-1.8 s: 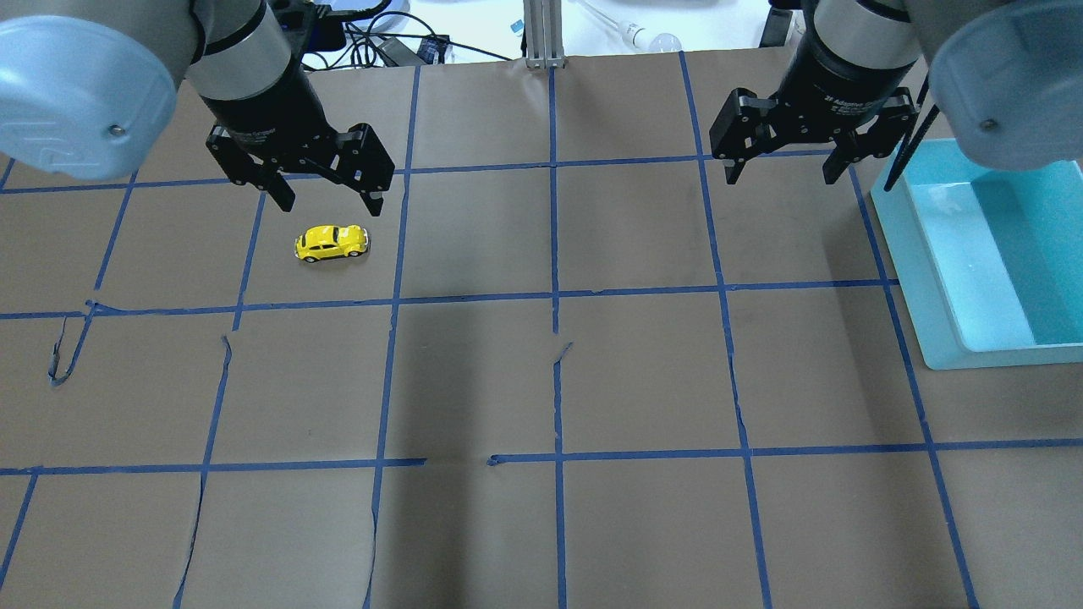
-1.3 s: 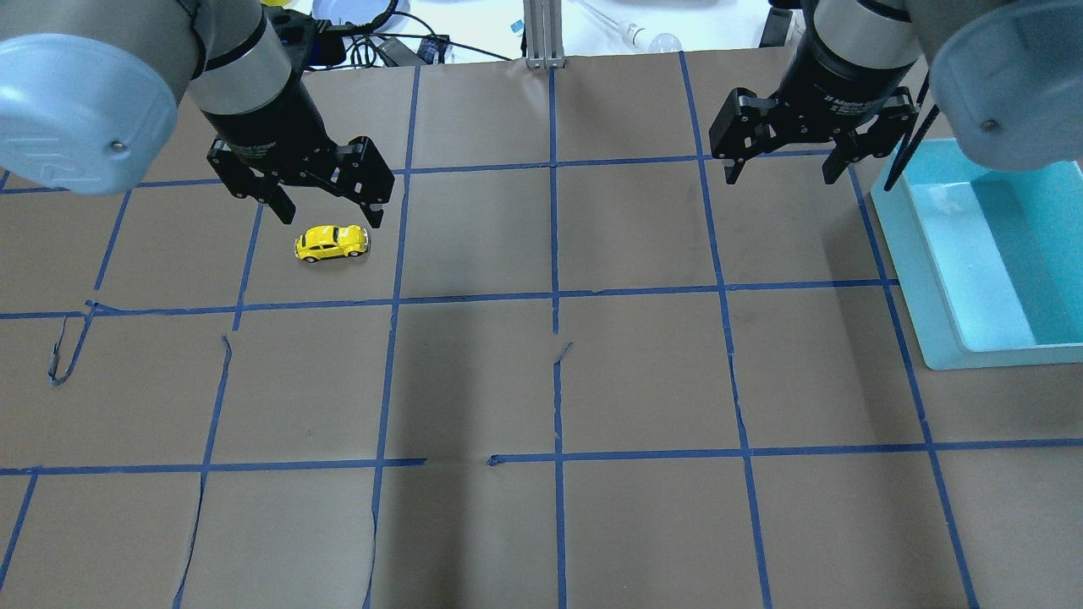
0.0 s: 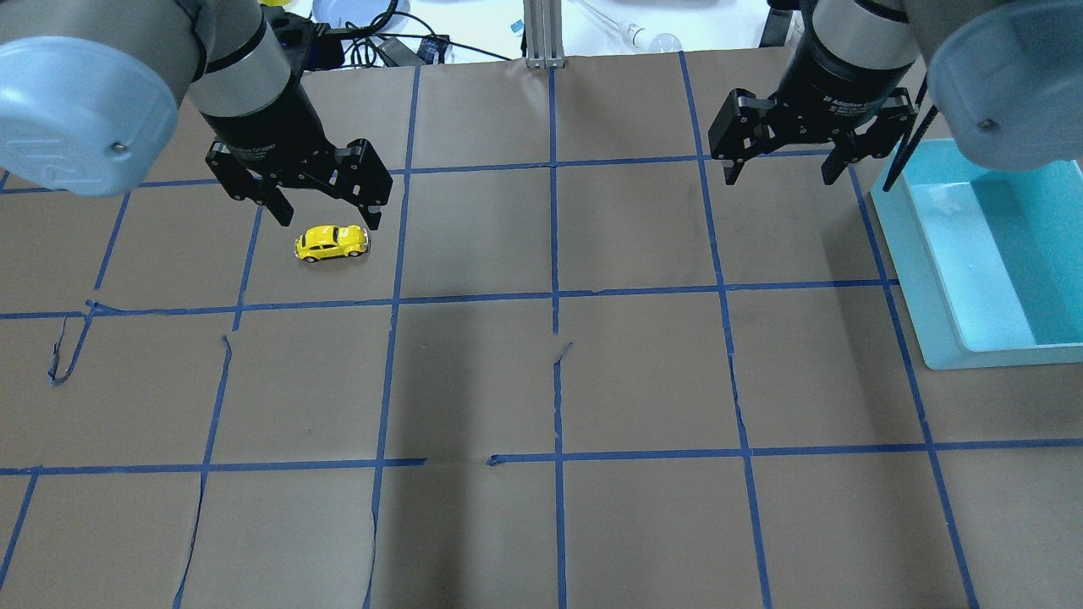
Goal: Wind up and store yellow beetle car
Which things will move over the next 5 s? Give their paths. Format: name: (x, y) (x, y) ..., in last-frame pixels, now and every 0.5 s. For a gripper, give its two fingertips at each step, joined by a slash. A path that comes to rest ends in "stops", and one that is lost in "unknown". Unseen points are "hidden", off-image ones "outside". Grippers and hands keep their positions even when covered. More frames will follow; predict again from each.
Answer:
robot's left gripper: (292, 220)/(373, 222) (291, 219)/(371, 221) (291, 218)/(372, 219) (280, 203)/(360, 196) (279, 205)/(358, 175) (283, 214)/(344, 160) (275, 221)/(307, 158) (298, 218)/(309, 161) (325, 234)/(325, 184) (331, 258)/(332, 213) (338, 262)/(338, 219)

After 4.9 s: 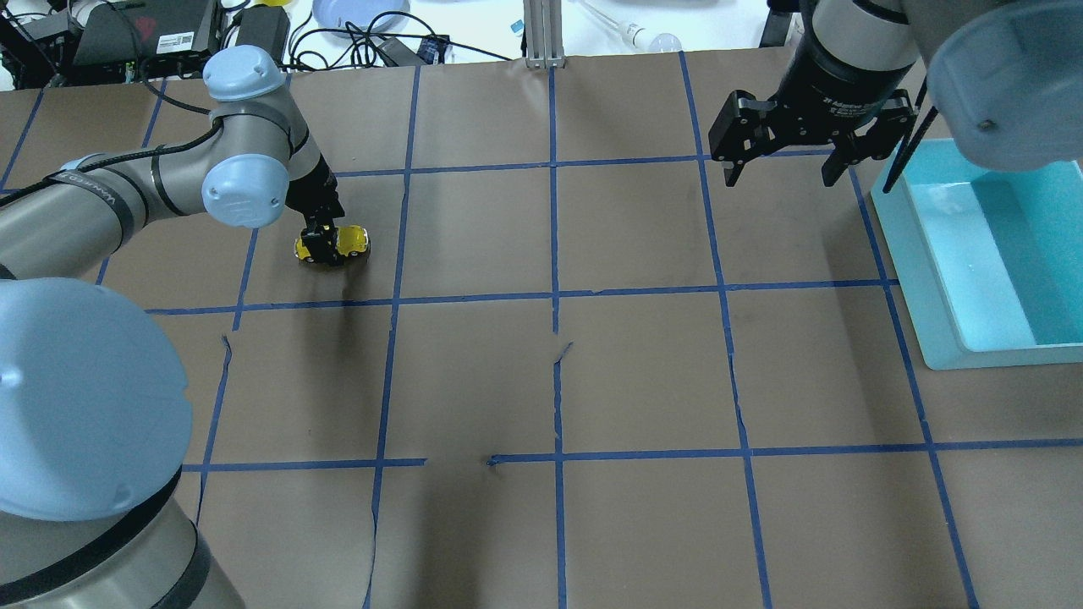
yellow toy beetle car: (332, 242) (338, 232) (344, 222) (351, 225) (358, 232) (361, 237) (346, 239) (323, 244) (304, 249) (291, 253) (278, 257)
robot's left gripper: (337, 261)/(337, 217) (337, 259)/(337, 227) (340, 235)/(339, 213) (370, 229)/(372, 207) (371, 244)/(376, 222) (362, 246)/(367, 224) (344, 247)/(348, 226) (327, 250)/(331, 228) (308, 256)/(312, 234) (292, 261)/(298, 240) (278, 265)/(284, 244)

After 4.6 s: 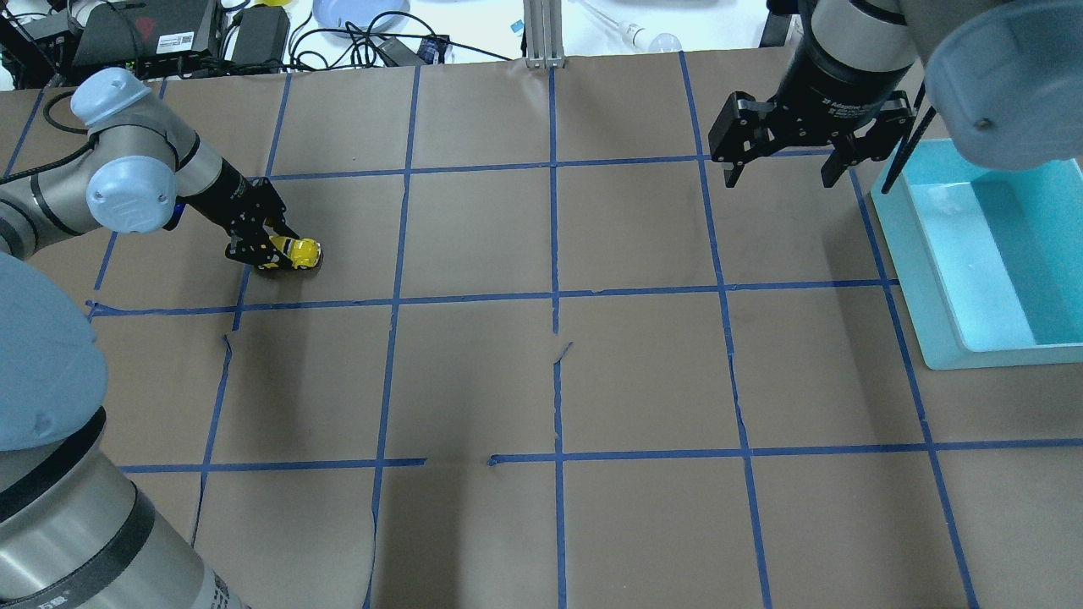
yellow toy beetle car: (288, 254) (276, 257) (276, 259) (331, 258) (387, 257) (507, 256) (646, 255) (784, 254) (794, 254) stops
robot's left gripper: (288, 263)/(294, 242) (276, 266)/(282, 245) (275, 269)/(280, 247) (268, 273)/(276, 243) (257, 259)/(276, 212) (234, 206)/(280, 160) (228, 191)/(298, 162) (266, 188)/(339, 164) (266, 184)/(342, 170) (263, 193)/(340, 180) (269, 200)/(345, 186)
robot's right gripper: (732, 179)/(821, 179) (732, 179)/(821, 179) (732, 179)/(821, 179) (732, 179)/(821, 179) (732, 179)/(821, 179) (732, 179)/(821, 180) (733, 180)/(823, 180) (737, 199)/(826, 199) (731, 211)/(811, 195) (691, 202)/(759, 184) (686, 245)/(734, 209)

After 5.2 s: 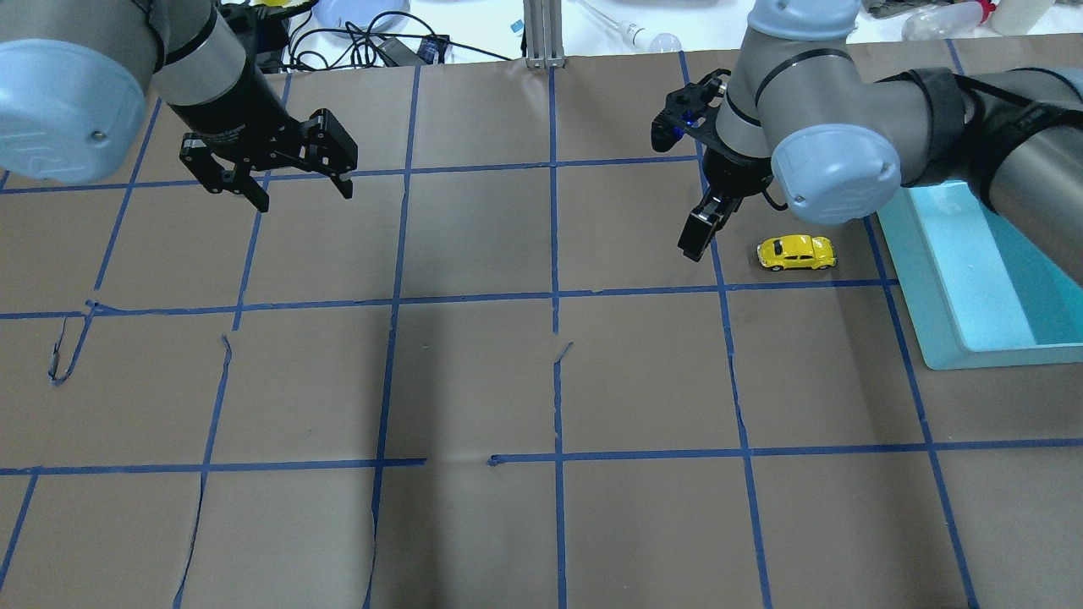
yellow toy beetle car: (795, 254) (795, 254) (795, 254) (795, 254) (795, 254) (796, 253) (801, 245) (820, 191) (860, 165) (931, 180) (997, 224)
robot's left gripper: (270, 206)/(346, 192) (269, 213)/(346, 200) (267, 219)/(344, 206) (259, 216)/(338, 204) (247, 219)/(329, 209) (242, 227)/(325, 217) (241, 229)/(324, 218) (240, 229)/(324, 219) (243, 235)/(326, 224) stops
robot's right gripper: (695, 254)/(729, 208) (755, 257)/(764, 204) (811, 258)/(801, 205) (816, 259)/(802, 209) (811, 272)/(797, 223) (806, 272)/(795, 230) (806, 252)/(799, 228) (823, 201)/(816, 175) (892, 176)/(882, 148) (997, 195)/(982, 168) (1013, 242)/(997, 216)

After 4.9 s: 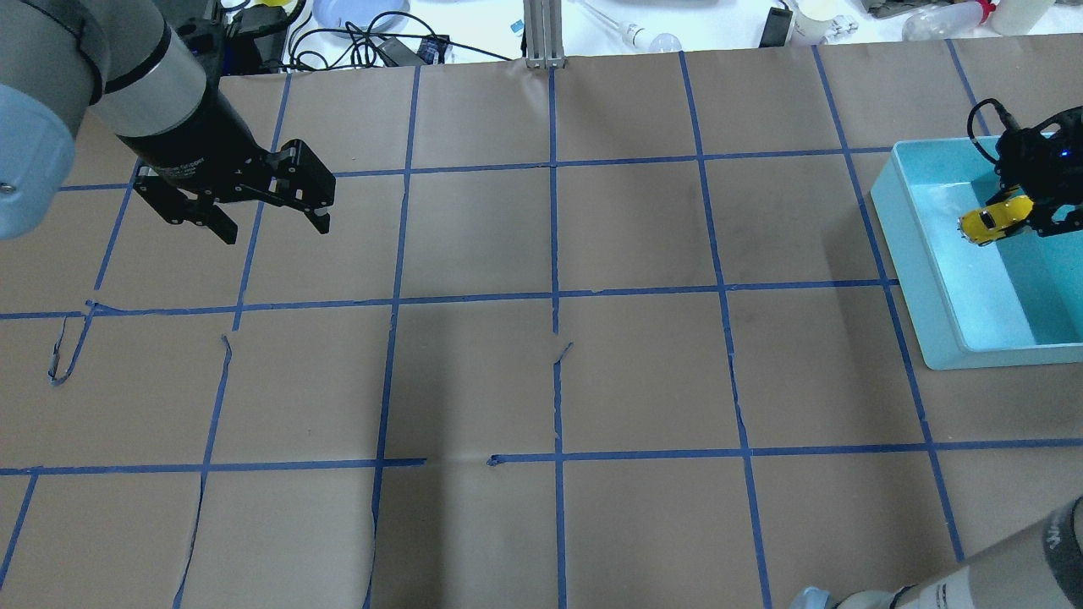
yellow toy beetle car: (998, 218) (991, 250) (980, 271) stops
robot's left gripper: (239, 238)/(323, 227) (244, 259)/(328, 248) (243, 263)/(328, 251) (242, 263)/(327, 252) (241, 262)/(325, 251) (236, 261)/(321, 251) (227, 257)/(313, 249) stops
robot's right gripper: (1014, 235)/(997, 210) (1005, 265)/(989, 240) (1014, 269)/(993, 228) (1015, 220)/(1001, 159) (942, 155)/(952, 92) (811, 150)/(853, 90) (703, 182)/(783, 146) (703, 152)/(787, 122) (703, 152)/(791, 136) (722, 155)/(814, 142) (725, 161)/(819, 150)

